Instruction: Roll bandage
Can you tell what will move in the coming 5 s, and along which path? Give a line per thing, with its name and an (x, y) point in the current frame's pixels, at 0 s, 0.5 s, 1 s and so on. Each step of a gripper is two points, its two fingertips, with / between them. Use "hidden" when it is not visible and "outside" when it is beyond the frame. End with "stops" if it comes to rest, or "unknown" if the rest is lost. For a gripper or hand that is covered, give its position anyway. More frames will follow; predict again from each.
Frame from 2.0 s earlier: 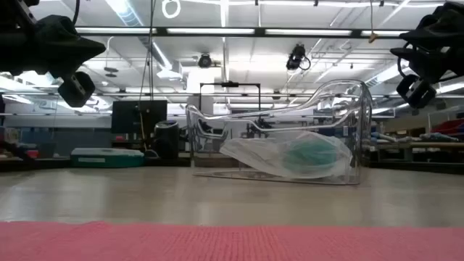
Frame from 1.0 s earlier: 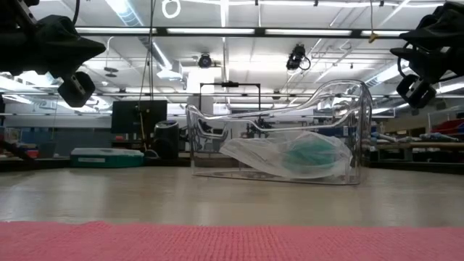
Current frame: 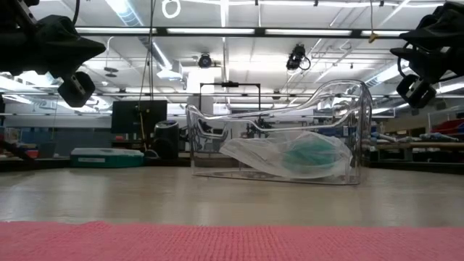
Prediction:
robot's left gripper: (104, 50)/(103, 49) (104, 50)/(103, 49) (104, 50)/(103, 49) (104, 50)/(103, 49) (104, 44)/(104, 42) (107, 40)/(106, 38) (118, 46)/(117, 45) (122, 56)/(122, 55) (131, 62)/(131, 61) (154, 57)/(154, 57) (160, 50)/(159, 49)
robot's right gripper: (400, 40)/(393, 51) (400, 40)/(393, 51) (400, 40)/(393, 51) (400, 40)/(393, 51) (403, 36)/(396, 47) (402, 32)/(394, 43) (397, 46)/(390, 56) (384, 54)/(378, 61) (366, 61)/(363, 67) (362, 73)/(360, 76) (359, 74)/(358, 77)

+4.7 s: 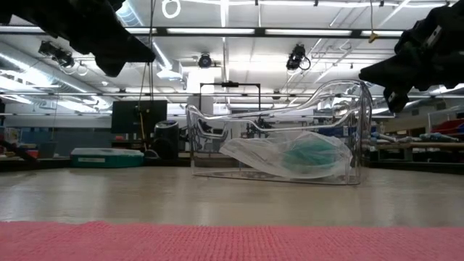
robot's left gripper: (155, 58)/(154, 57) (163, 43)/(162, 42) (137, 24)/(136, 23) (161, 4)/(160, 2) outside outside (20, 7)/(17, 3) outside outside outside (40, 50)/(16, 30)
robot's right gripper: (360, 74)/(359, 77) (361, 72)/(360, 75) (362, 71)/(361, 74) (378, 26)/(376, 30) (376, 12)/(374, 15) outside outside (313, 73)/(303, 79) (291, 82)/(281, 83) (433, 57)/(383, 65) outside

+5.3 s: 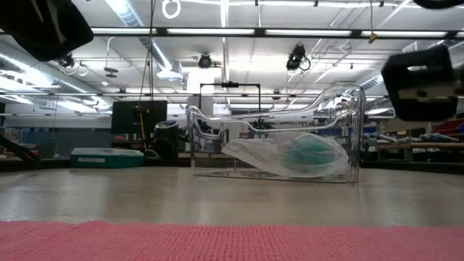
pink bandage roll: (232, 243) (218, 233) (80, 199) (221, 184) (225, 184) (229, 184) (225, 184) (222, 184) (223, 184) (232, 184) (236, 186)
robot's left gripper: (56, 47)/(36, 27) (64, 47)/(46, 27) (84, 48)/(70, 30) (54, 100)/(28, 82) (144, 144)/(136, 131) (156, 151)/(148, 139) (172, 160)/(165, 148) (144, 164)/(131, 148) (135, 166)/(120, 150) (163, 166)/(154, 156) (137, 186)/(127, 180)
robot's right gripper: outside outside outside/(435, 182) (437, 120)/(412, 118) outside/(441, 90) outside/(393, 73) (368, 77)/(324, 91) (385, 92)/(346, 99) outside/(423, 49) outside/(401, 104) (449, 108)/(380, 122)

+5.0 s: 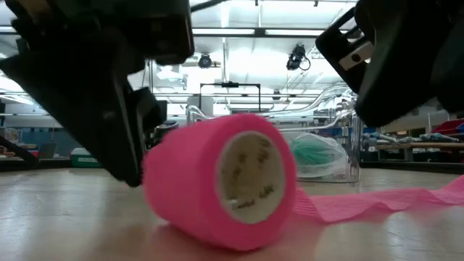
pink bandage roll: (236, 186) (239, 185) (238, 185) (236, 185) (242, 186) (254, 187) (255, 185) (250, 163) (286, 94) (373, 81) (369, 89)
robot's left gripper: (137, 186)/(127, 180) (151, 165)/(142, 150) (162, 171)/(148, 130) (172, 161)/(159, 112) (195, 197)/(190, 142) (198, 198)/(195, 145) (209, 192)/(213, 141) (228, 153)/(229, 141) outside outside outside
robot's right gripper: (449, 108)/(380, 122) (454, 109)/(383, 123) (463, 107)/(388, 122) (462, 108)/(387, 122) (431, 112)/(370, 123) outside/(426, 127) (442, 244)/(365, 220) (337, 220)/(305, 206) (381, 47)/(358, 56) outside outside

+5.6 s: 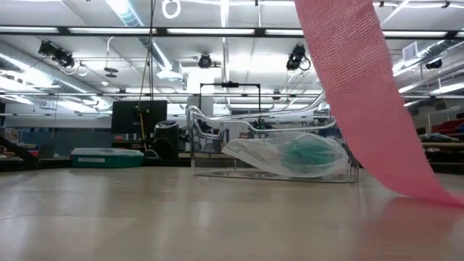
pink bandage roll: (364, 98) (337, 92) (324, 83) (368, 65) (413, 47) hidden (425, 53) (368, 85) (339, 60) (336, 54) (333, 49)
robot's right gripper: outside outside outside outside outside outside outside (330, 1)/(330, 1) outside outside outside

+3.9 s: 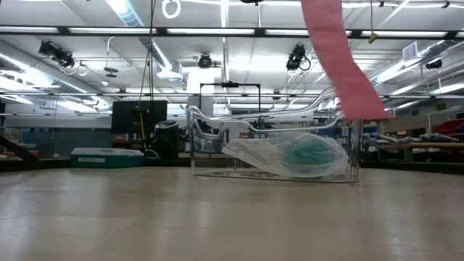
pink bandage roll: (339, 62) (337, 55) (334, 49) (330, 48) (326, 47) (310, 46) (321, 32) (337, 19) (352, 5) (355, 3) (336, 6)
robot's right gripper: outside outside outside outside outside outside outside outside outside/(385, 2) outside outside

